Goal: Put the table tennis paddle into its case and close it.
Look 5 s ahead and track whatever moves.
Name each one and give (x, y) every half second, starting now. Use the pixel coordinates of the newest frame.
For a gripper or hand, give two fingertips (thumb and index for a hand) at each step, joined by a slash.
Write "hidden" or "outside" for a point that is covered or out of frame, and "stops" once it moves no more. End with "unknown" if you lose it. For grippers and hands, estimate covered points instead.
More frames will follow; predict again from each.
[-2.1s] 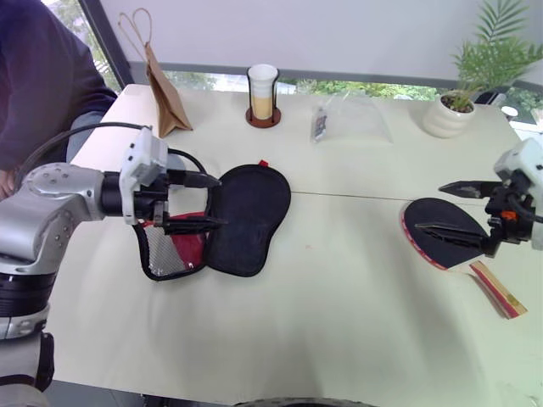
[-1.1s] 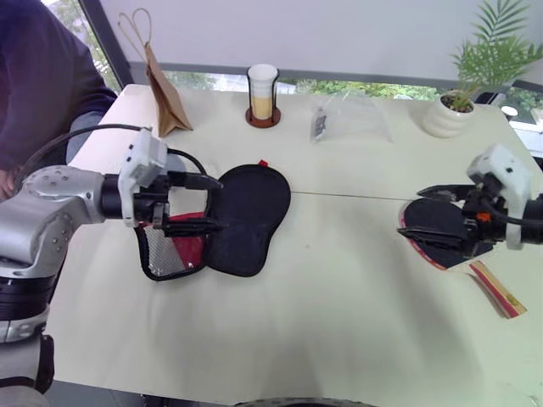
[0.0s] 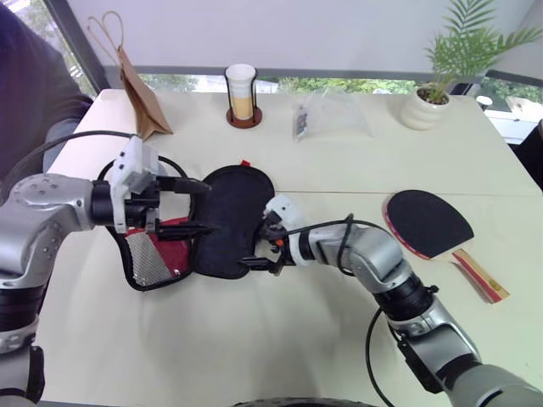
table tennis paddle: (440, 238) (440, 238) (450, 244) (451, 245) (453, 245) (455, 246) (452, 246) (435, 233) (385, 210) (345, 239) (347, 240)
red and black paddle case: (188, 222) (182, 225) (271, 259) (293, 267) (302, 267) (308, 267) (308, 267) (307, 267) (305, 267) (305, 267) (310, 266)
blue-grey plush zipper charm: (154, 172) (151, 174) (219, 200) (236, 208) (243, 210) stops
left gripper: (212, 188)/(220, 228) (209, 189)/(216, 227) (218, 180)/(227, 220) (228, 185)/(235, 225) (238, 188)/(243, 229) (249, 192)/(252, 233) (252, 193)/(253, 235) (251, 196)/(253, 237) (253, 193)/(255, 235) (252, 194)/(254, 236) (254, 196)/(256, 239)
right gripper: (255, 233)/(238, 261) (250, 237)/(247, 244) (350, 263)/(346, 269) (406, 257)/(393, 269) (460, 242)/(435, 262) (501, 252)/(468, 274) (488, 270)/(462, 286) (469, 261)/(454, 269) (418, 239)/(403, 248) (376, 262)/(360, 273) (387, 245)/(365, 263)

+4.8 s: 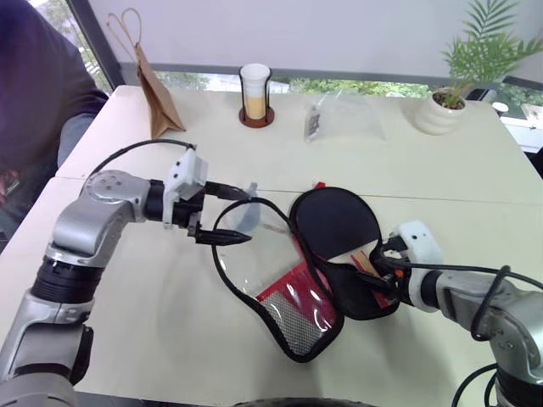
table tennis paddle: (346, 240) (347, 240) (348, 241) (347, 241) (347, 241) (347, 241) (346, 241) (344, 243) (340, 258) (336, 269) (334, 277)
red and black paddle case: (305, 267) (317, 265) (330, 262) (342, 253) (344, 252) (344, 253) (343, 253) (343, 255) (340, 268) (337, 282) (335, 291)
left gripper: (251, 197)/(252, 238) (259, 196)/(261, 240) (267, 195)/(271, 241) (322, 192)/(331, 229) (321, 173)/(320, 211) (286, 176)/(288, 215) (274, 172)/(280, 212) (271, 171)/(279, 211) (271, 173)/(280, 212) (273, 174)/(281, 214) (275, 174)/(283, 215)
right gripper: (374, 258)/(355, 274) (405, 225)/(380, 247) (436, 193)/(406, 221) (460, 189)/(423, 217) (422, 227)/(395, 246) (395, 251)/(376, 261) (376, 255)/(364, 264) (370, 264)/(361, 269) (363, 283)/(355, 287) (358, 300)/(349, 303) (352, 310)/(343, 313)

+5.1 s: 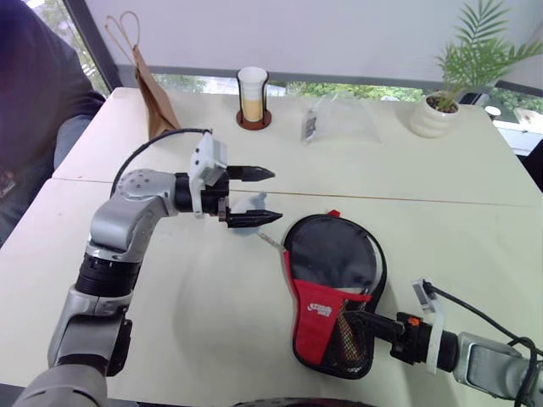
blue-grey plush zipper charm: (248, 215) (252, 213) (251, 212) (251, 212) (253, 211) (272, 197) (322, 175) (384, 187) (389, 199) (389, 192) (385, 190)
left gripper: (276, 175)/(283, 215) (270, 179)/(276, 220) (263, 186)/(268, 226) (256, 194)/(261, 232) (254, 197)/(260, 221) (274, 184)/(280, 195) (326, 166)/(331, 174) (390, 178)/(396, 187) (395, 187)/(404, 203) (390, 178)/(409, 210) (362, 196)/(374, 231)
right gripper: (350, 312)/(342, 315) (395, 304)/(378, 308) (366, 274)/(349, 289) (337, 244)/(320, 270) (325, 232)/(308, 263) (330, 236)/(311, 266) (331, 241)/(309, 270) (323, 247)/(300, 275) (322, 248)/(298, 275) (325, 248)/(301, 276) (345, 224)/(323, 249)
human hand: (12, 180)/(2, 200) (18, 176)/(7, 199) (16, 177)/(5, 199) (15, 178)/(4, 199) (16, 177)/(5, 199) (22, 173)/(11, 196) (23, 172)/(12, 195) (22, 173)/(10, 197) (25, 176)/(17, 195) (31, 186)/(25, 197) (23, 185)/(17, 196)

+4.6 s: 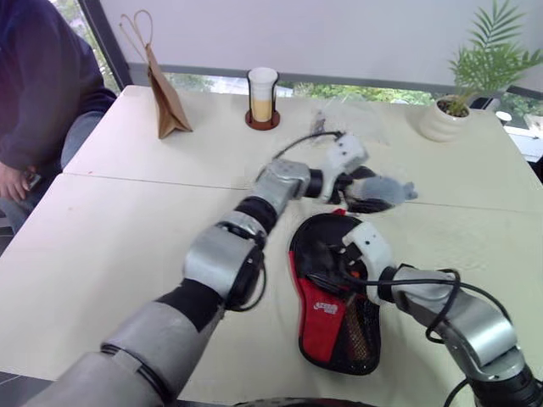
table tennis paddle: (339, 278) (339, 277) (339, 276) (340, 275) (344, 274) (346, 275) (350, 277) stops
blue-grey plush zipper charm: (385, 192) (385, 189) (385, 186) (386, 185) (387, 187) (394, 199) (417, 232) (425, 272) (413, 318) (414, 362) (420, 402)
left gripper: (377, 174)/(395, 206) (358, 202)/(369, 237) (340, 229)/(344, 267) (332, 247)/(333, 286) (335, 246)/(336, 285) (336, 249)/(336, 289) (336, 254)/(336, 294) (337, 254)/(338, 294) (337, 254)/(338, 293) stops
right gripper: (327, 247)/(304, 275) (350, 218)/(328, 243) (374, 189)/(353, 211) (388, 173)/(369, 195) (392, 178)/(376, 197) (398, 195)/(390, 206) (420, 230)/(414, 240) (431, 273)/(424, 283) (421, 320)/(414, 333) (425, 364)/(418, 376) (430, 399)/(423, 405)
human hand: (29, 187)/(24, 198) (22, 184)/(15, 196) (14, 181)/(7, 193) (11, 179)/(2, 192) (12, 179)/(3, 192) (15, 178)/(5, 192) (25, 177)/(11, 193) stops

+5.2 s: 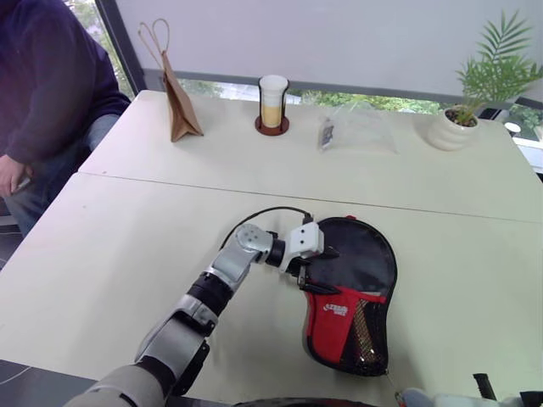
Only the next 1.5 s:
blue-grey plush zipper charm: (421, 405) (415, 363) (416, 337) (417, 337)
left gripper: (340, 254)/(342, 292) (339, 250)/(341, 288) (331, 237)/(331, 271) (289, 191)/(291, 228)
right gripper: outside (427, 357)/(419, 377) (444, 278)/(446, 336) (449, 236)/(439, 288)

